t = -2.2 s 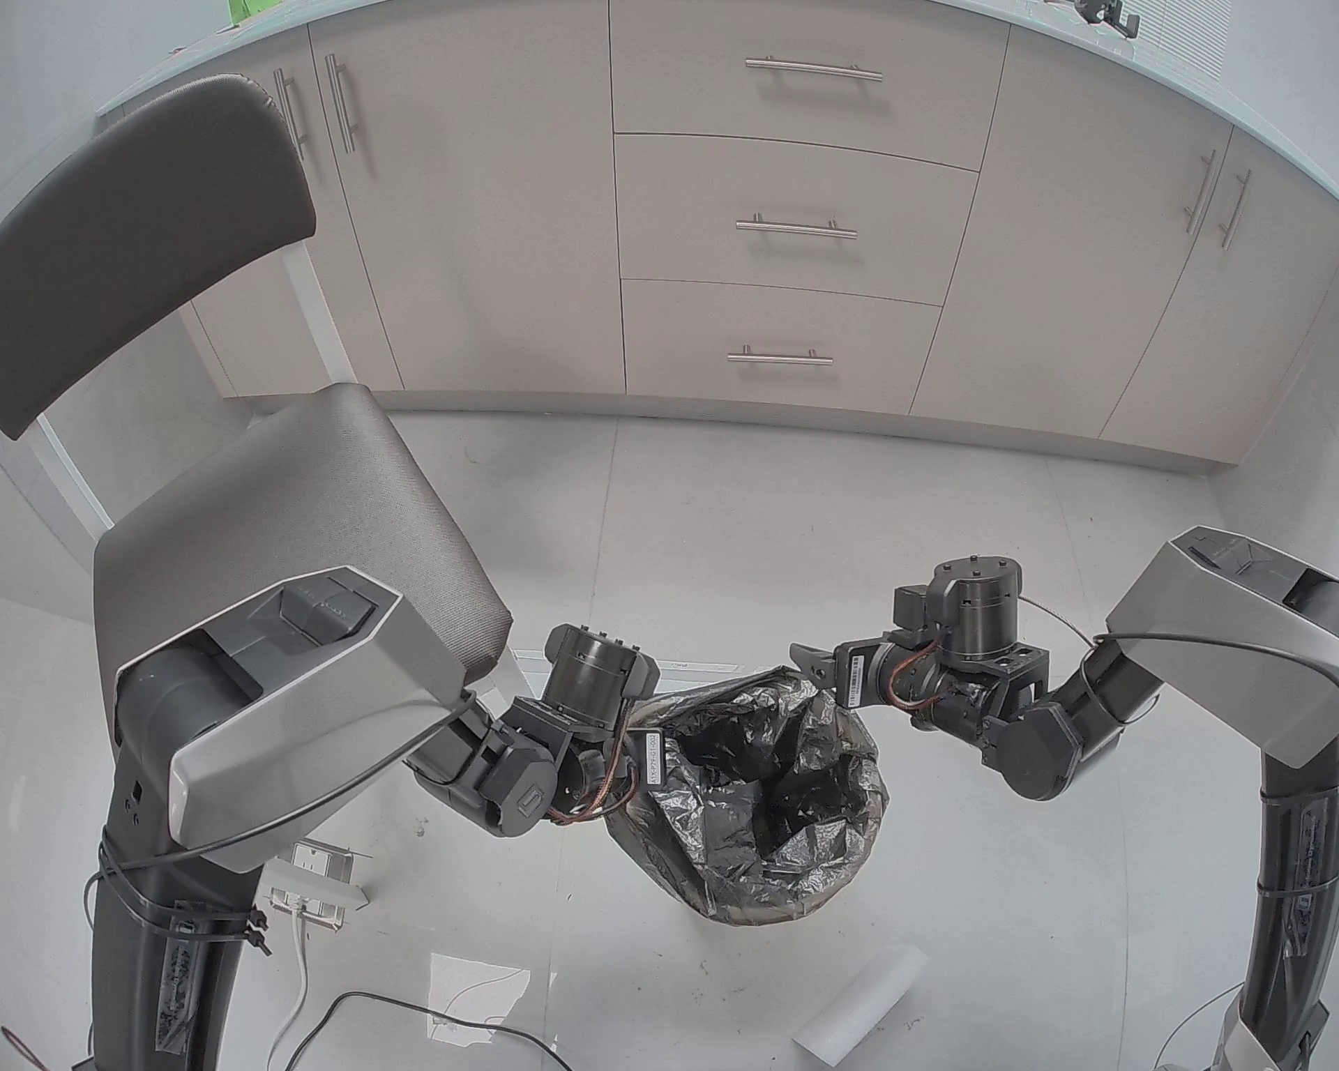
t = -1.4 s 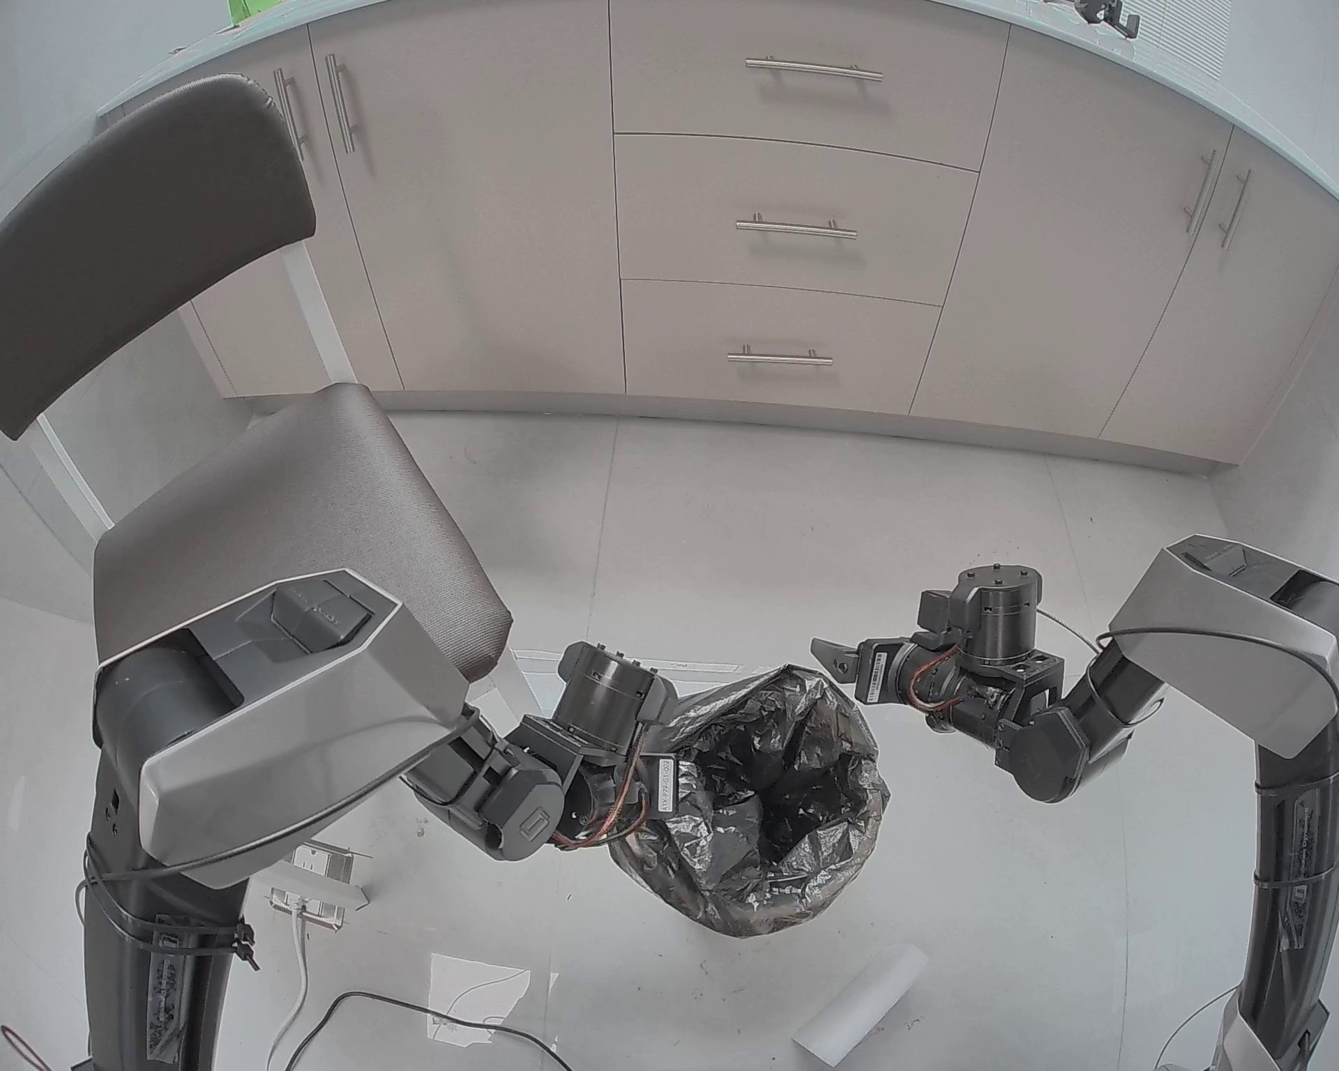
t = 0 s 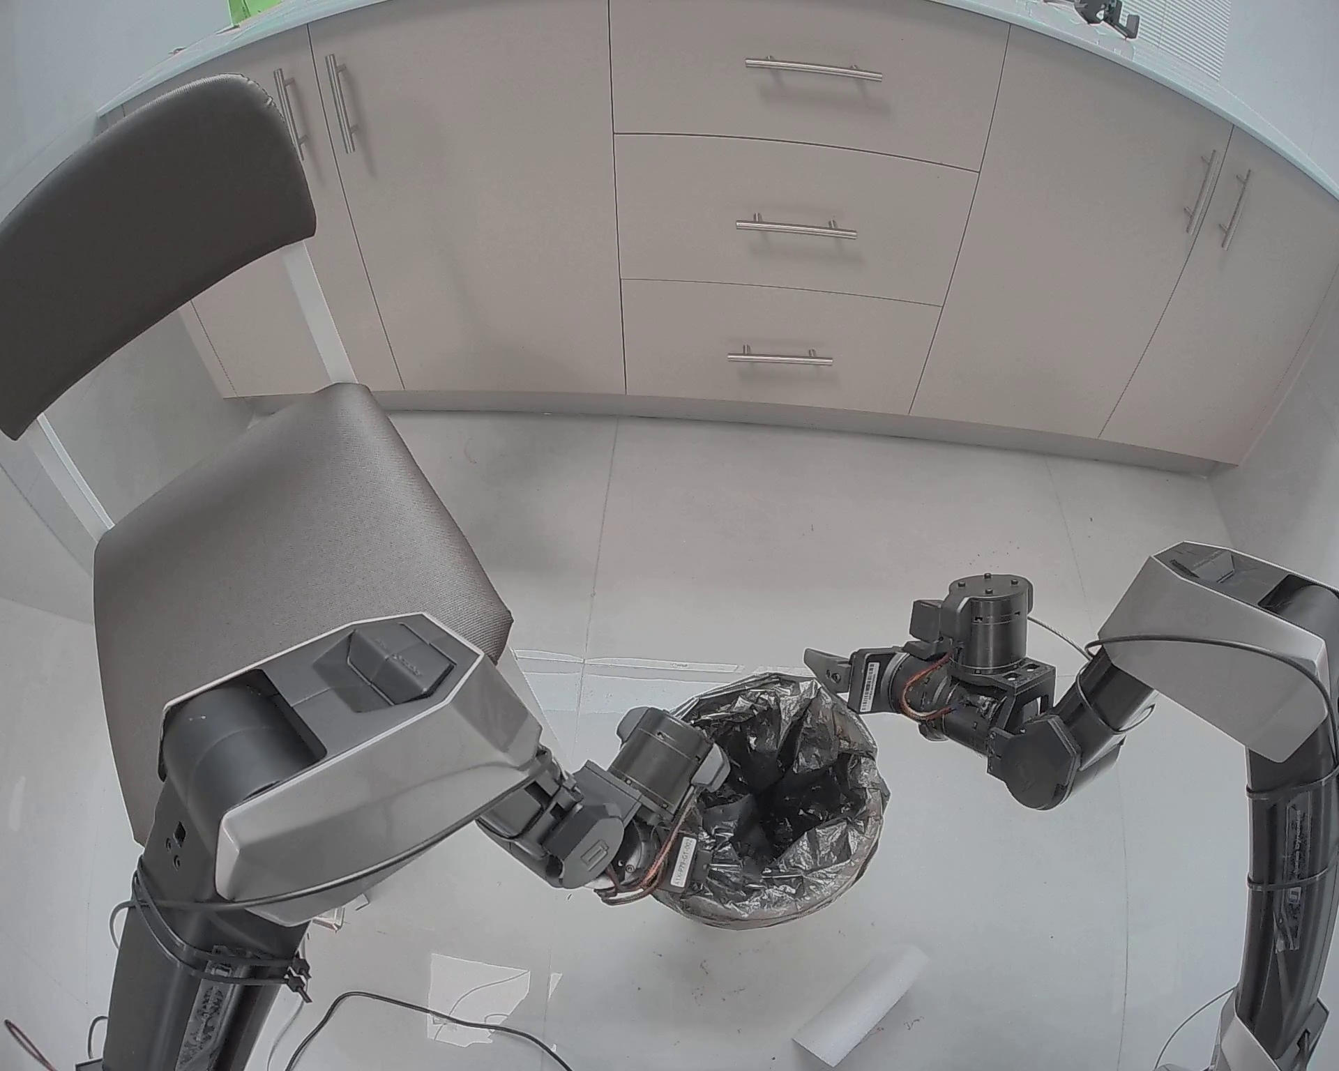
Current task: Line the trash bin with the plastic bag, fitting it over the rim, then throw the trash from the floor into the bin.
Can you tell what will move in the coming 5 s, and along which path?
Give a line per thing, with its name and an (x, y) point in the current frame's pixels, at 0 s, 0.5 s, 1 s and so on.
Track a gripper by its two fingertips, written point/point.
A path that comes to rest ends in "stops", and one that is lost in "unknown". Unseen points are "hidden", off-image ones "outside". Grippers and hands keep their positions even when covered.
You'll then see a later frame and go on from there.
black plastic bag: (751, 801) (747, 805) (745, 801) (744, 801) (743, 801) (743, 801) (743, 801) (743, 801) (741, 753) (737, 704) (741, 699)
round trash bin: (751, 805) (747, 810) (745, 805) (744, 805) (743, 805) (743, 805) (743, 805) (743, 805) (741, 759) (737, 712) (740, 707)
white foam piece: (860, 1004) (860, 1004) (860, 1004) (860, 1004) (860, 1004) (860, 1004) (860, 1004) (860, 1004) (860, 963) (859, 921) (861, 915)
robot's left gripper: (589, 841)/(689, 867) (563, 837)/(661, 869) (605, 810)/(713, 825) (602, 797)/(706, 808) (568, 793)/(667, 801) (627, 791)/(737, 797) (646, 818)/(779, 828) (632, 819)/(762, 826) (622, 833)/(750, 843) stops

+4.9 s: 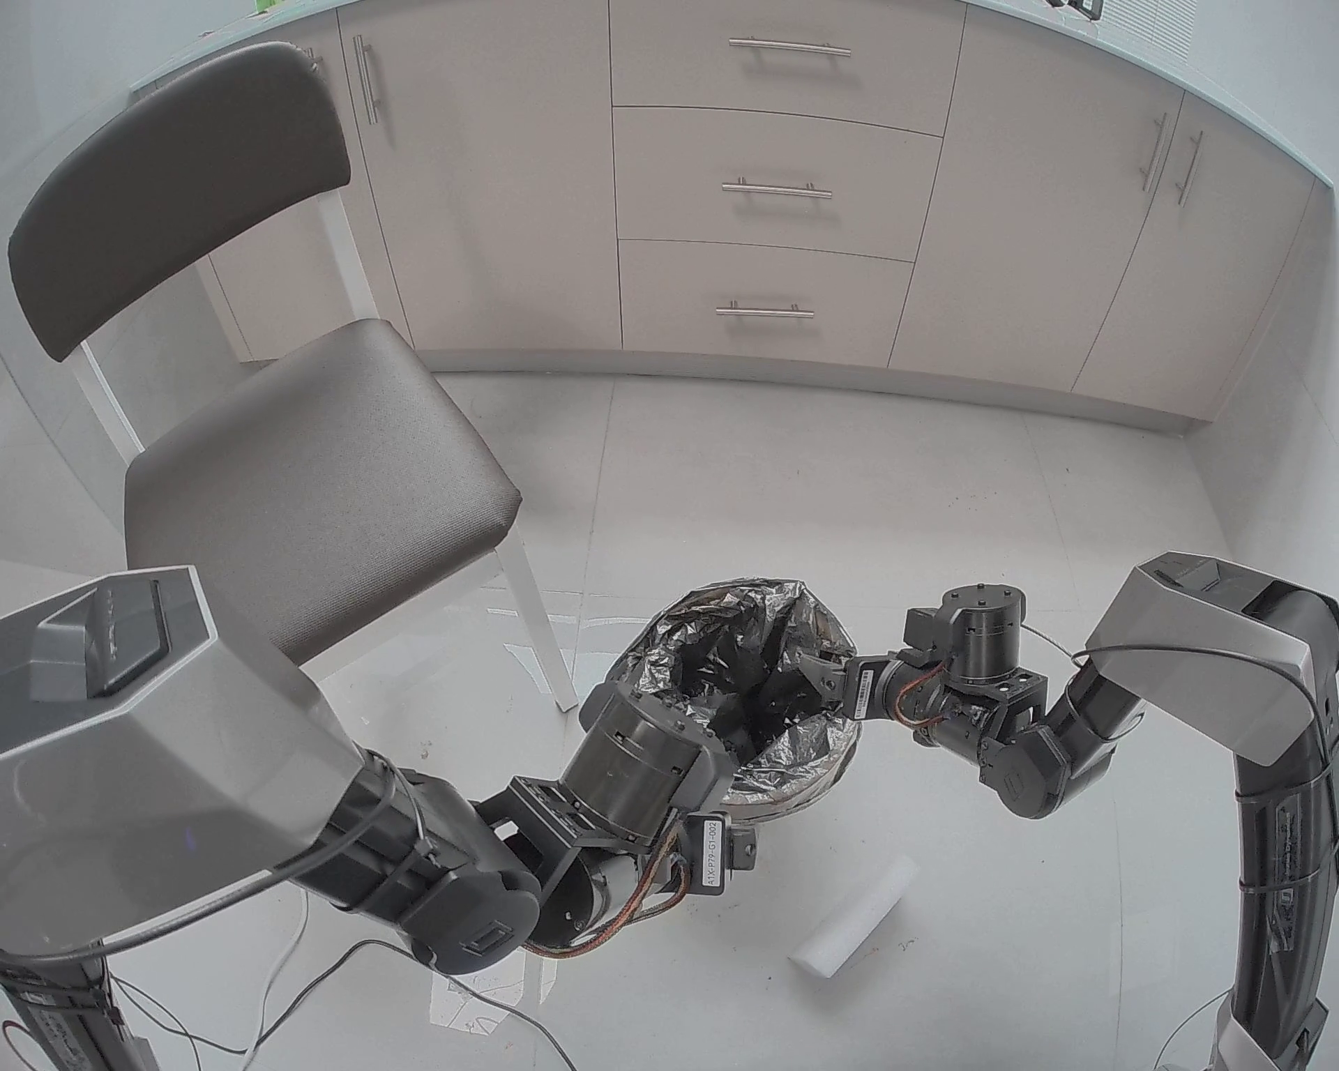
black plastic bag: (732, 699) (774, 699) (843, 701) (860, 713) stops
round trash bin: (732, 707) (772, 707) (841, 711) (856, 722) stops
white foam piece: (854, 916) (891, 912) (952, 910) stops
robot's left gripper: (619, 830)/(745, 837) (617, 834)/(742, 842) (615, 835)/(740, 843) (624, 814)/(751, 816) (594, 788)/(719, 783) (591, 787)/(714, 781) (594, 792)/(713, 787) (594, 800)/(713, 795) (601, 801)/(718, 797) (604, 810)/(722, 808) (607, 807)/(725, 807)
robot's right gripper: (810, 660)/(893, 656) (809, 661)/(892, 657) (818, 674)/(901, 670) (901, 626)/(987, 643) (1014, 641)/(1094, 657) (994, 558)/(1069, 578) (1015, 583)/(1084, 601) (995, 815)/(1065, 809) (983, 879)/(1052, 869) (964, 881)/(1034, 876) (973, 891)/(1043, 893)

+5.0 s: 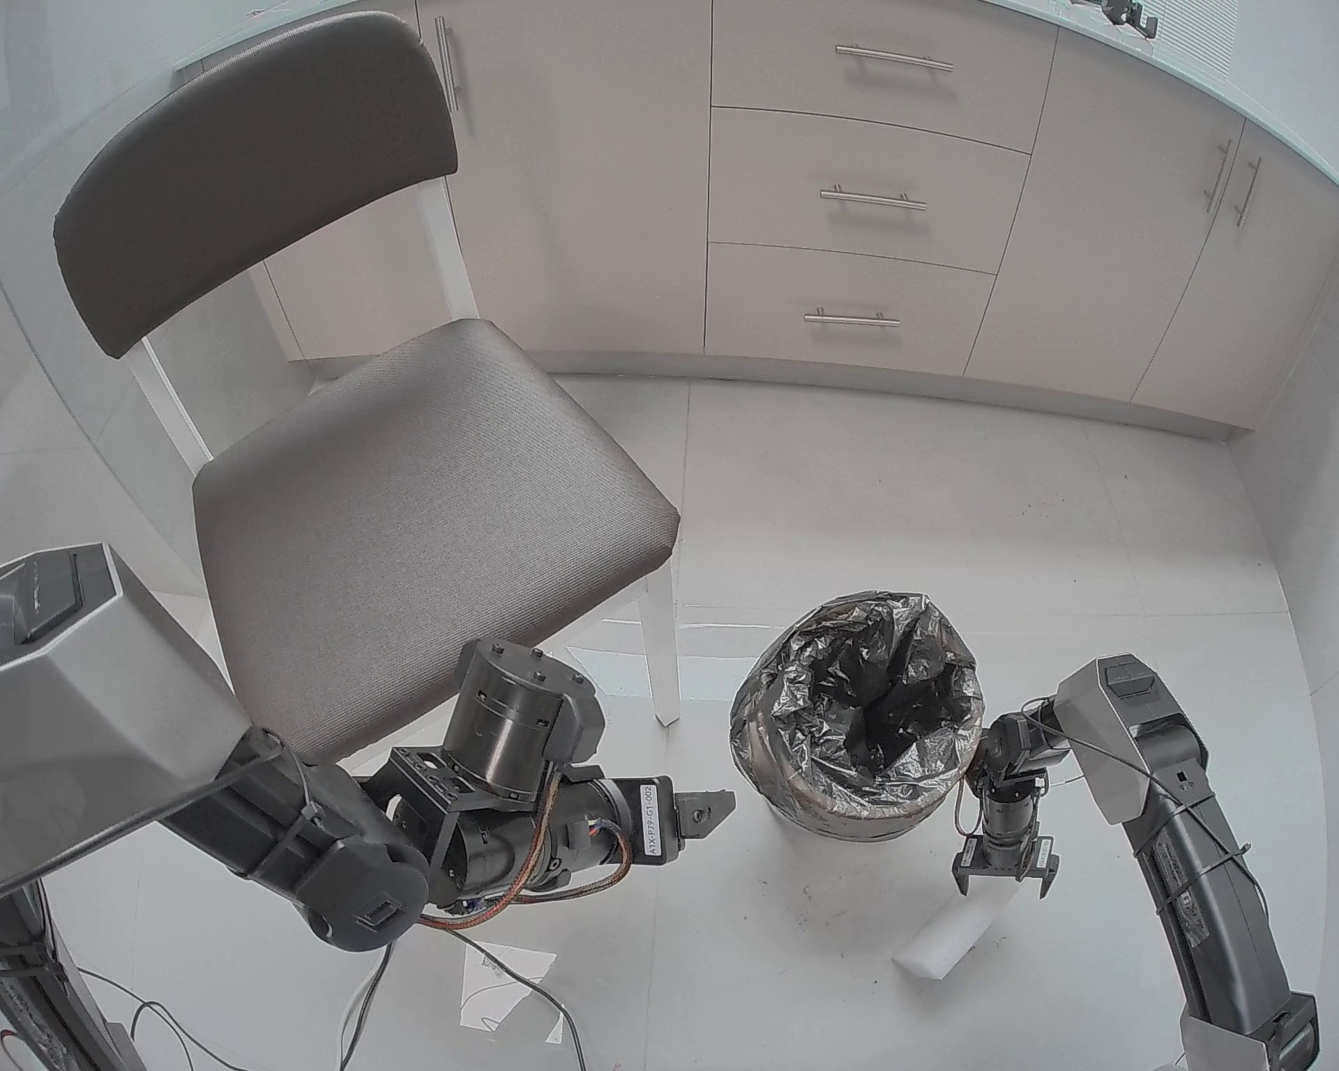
white foam piece: (958, 918) (958, 918) (970, 918) (985, 913) (1010, 878) (1035, 797) (1023, 699) (907, 605) (859, 594) (849, 618) (837, 650)
robot's left gripper: (607, 807)/(725, 807) (607, 809)/(724, 809) (609, 812)/(726, 813) (608, 814)/(726, 815) (608, 814)/(725, 815) (605, 802)/(724, 801) (591, 743)/(712, 739) (556, 698)/(675, 691) (543, 690)/(661, 688) stops
robot's right gripper: (973, 891)/(1043, 893) (965, 892)/(1035, 894) (965, 890)/(1026, 893) (984, 891)/(1006, 892) (1006, 854)/(1031, 854) (1056, 760)/(1083, 762) (1007, 644)/(1038, 640) (860, 525)/(893, 511) (825, 533)/(855, 519) (815, 559)/(845, 546) (800, 591)/(830, 577)

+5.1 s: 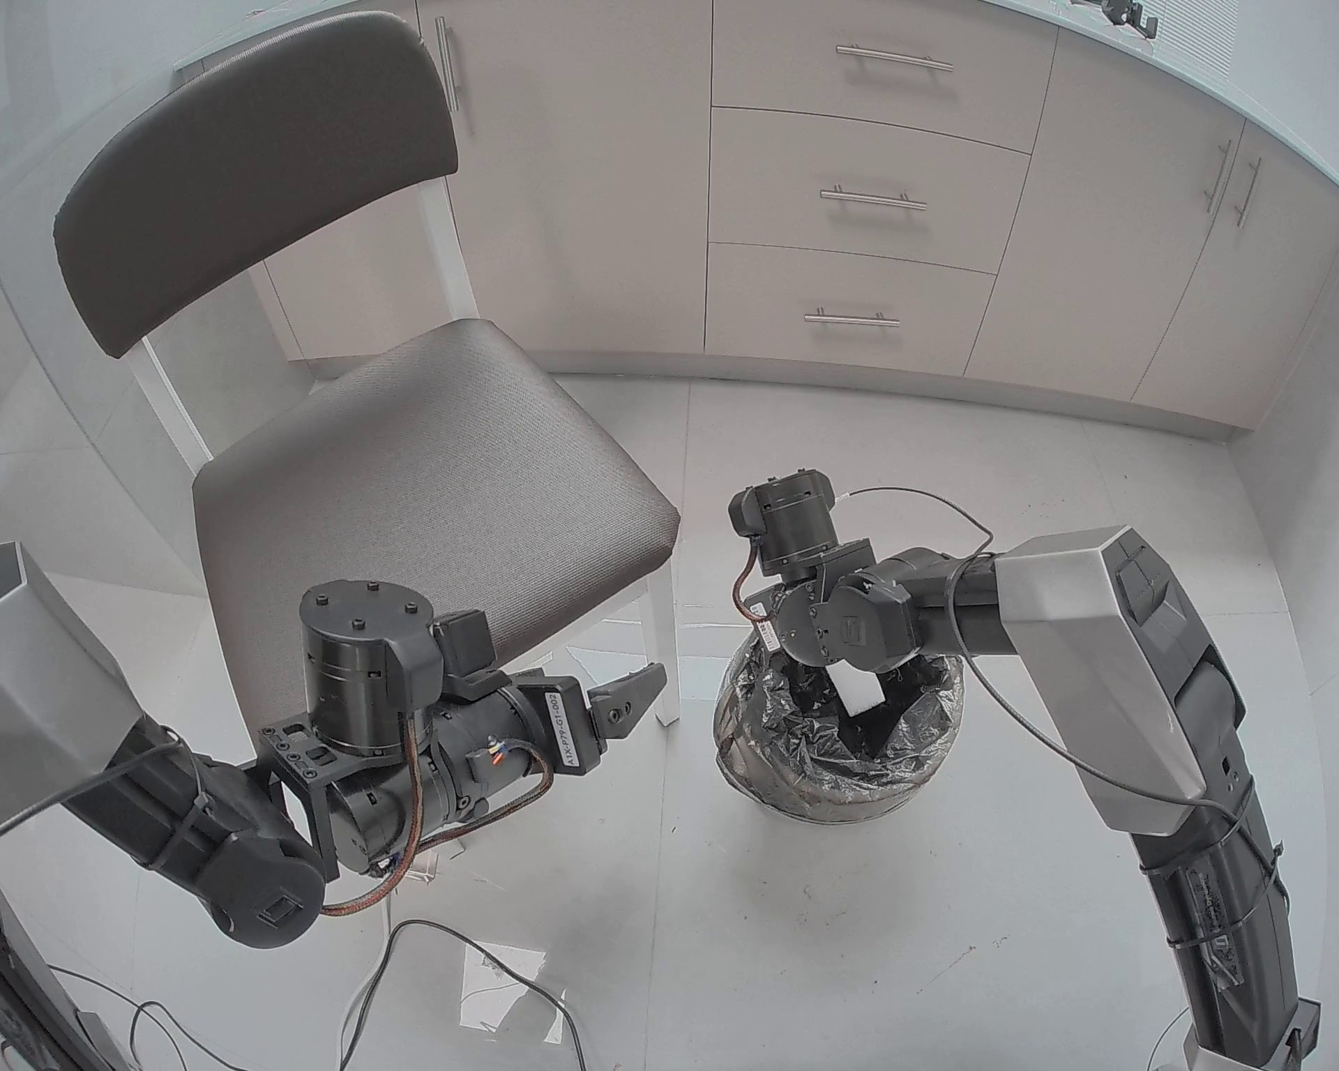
white foam piece: (835, 657) (837, 661) (830, 668) (823, 674) (819, 674) (815, 674) (814, 674) (812, 675) (808, 679) stops
robot's left gripper: (541, 684)/(656, 680) (543, 691)/(658, 688) (543, 692)/(658, 689) (544, 693)/(658, 691) (545, 697)/(659, 694) (546, 698)/(660, 696) (548, 699)/(662, 697) (547, 699)/(662, 697) (549, 703)/(663, 702) stops
robot's right gripper: (800, 596)/(829, 582) (804, 603)/(833, 589) (804, 606)/(835, 592) (770, 620)/(858, 577) (763, 596)/(855, 553) (752, 583)/(846, 539) (799, 552)/(803, 550) (796, 576)/(800, 574) (804, 605)/(807, 603) (818, 642)/(822, 640) (833, 667)/(837, 665)

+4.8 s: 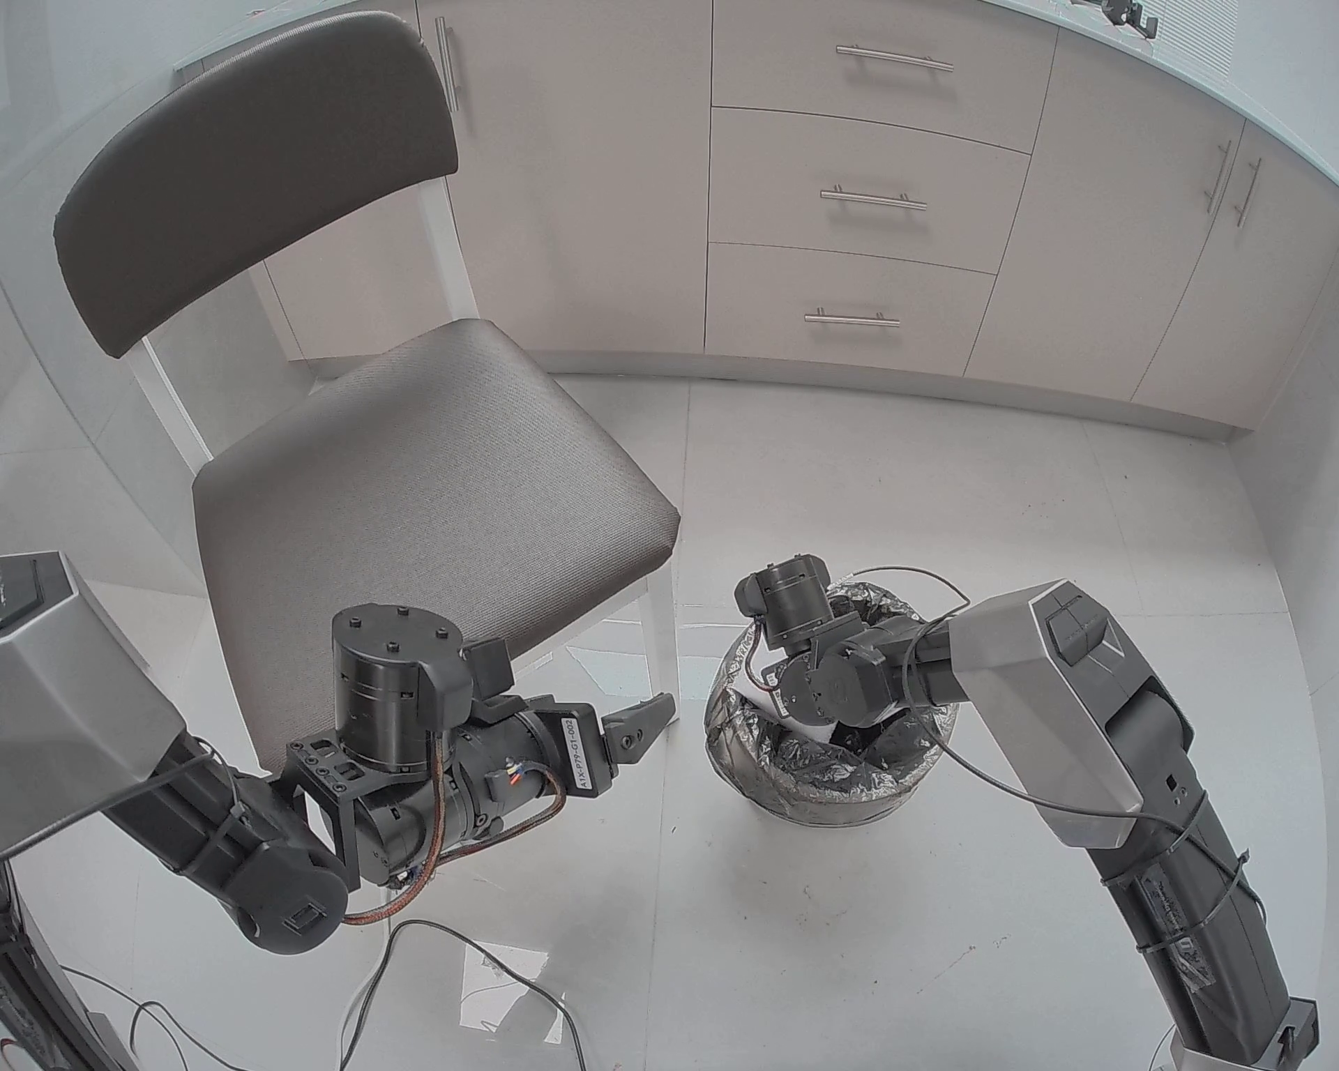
white foam piece: (801, 686) (800, 688) (799, 688) (806, 695) (821, 707) (829, 719) stops
robot's left gripper: (551, 710)/(665, 710) (551, 710)/(664, 710) (551, 710)/(664, 710) (551, 711)/(664, 711) (553, 717)/(666, 717) (554, 718)/(667, 719) (554, 719)/(668, 719) (555, 721)/(668, 722) (559, 723)/(672, 725) (564, 715)/(680, 722) (581, 726)/(699, 739)
robot's right gripper: (830, 662)/(833, 660) (821, 643)/(825, 642) (777, 609)/(781, 607) (797, 642)/(801, 640) (820, 659)/(824, 657) (827, 681)/(831, 680) (830, 696)/(834, 694) (833, 702)/(836, 700) (817, 682)/(821, 680) (851, 671)/(854, 669) (1007, 725)/(1010, 721)

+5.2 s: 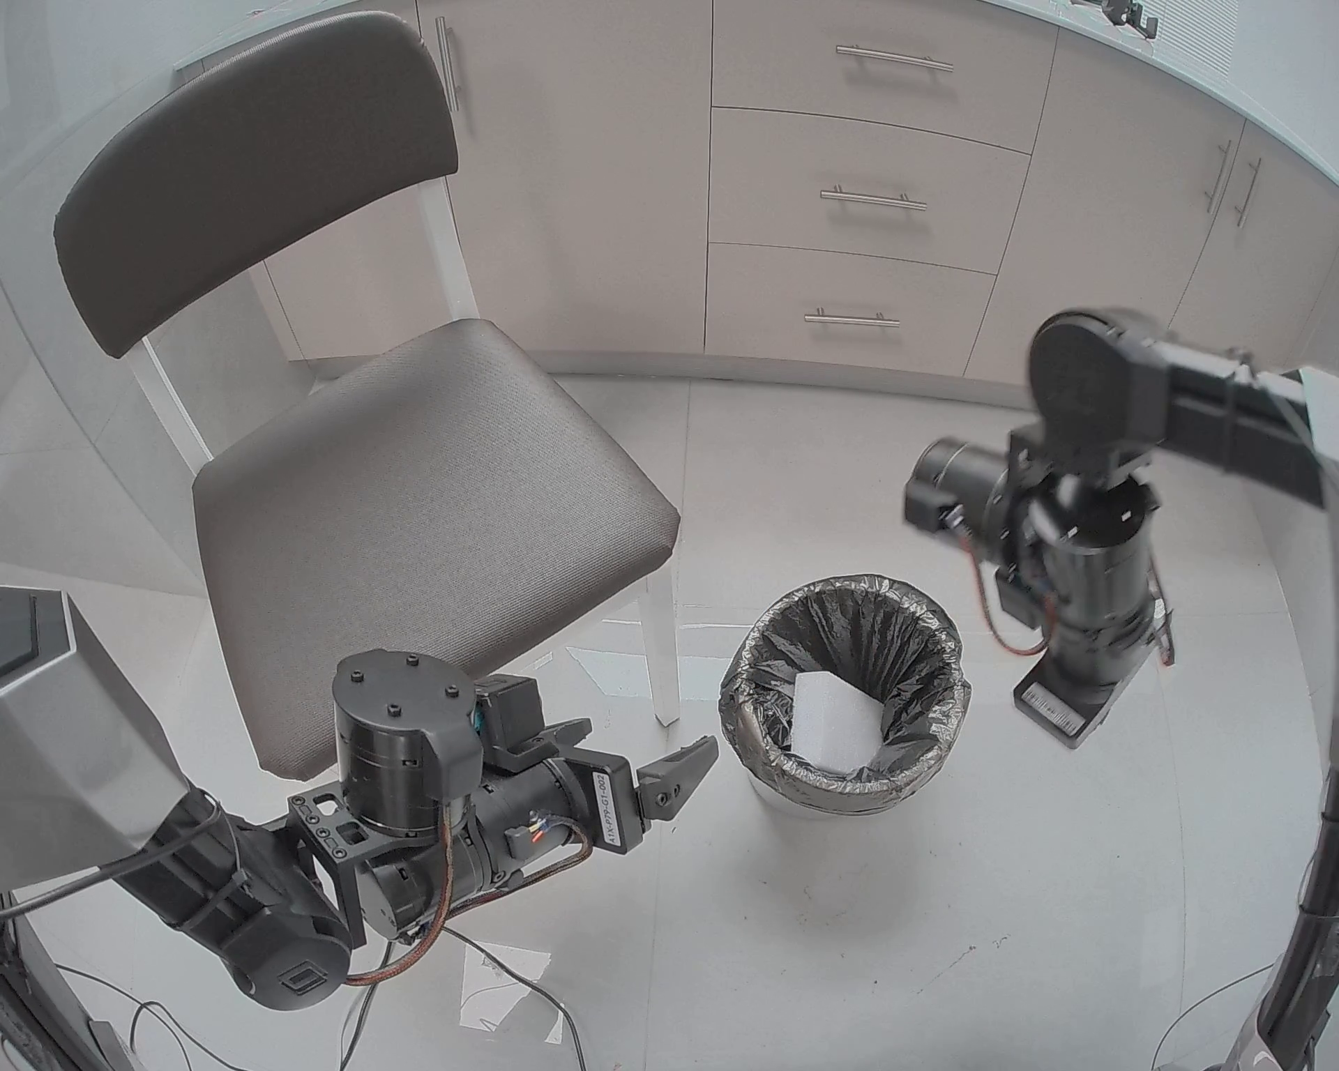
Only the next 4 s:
robot's left gripper: (587, 734)/(708, 752) (516, 729)/(646, 769) (266, 772)/(381, 842) (60, 887)/(143, 946) (3, 913)/(77, 930) outside/(60, 891) (25, 896)/(112, 921) (28, 897)/(118, 925) (28, 896)/(120, 928)
robot's right gripper: (1097, 720)/(1101, 715) outside outside outside outside outside outside outside outside

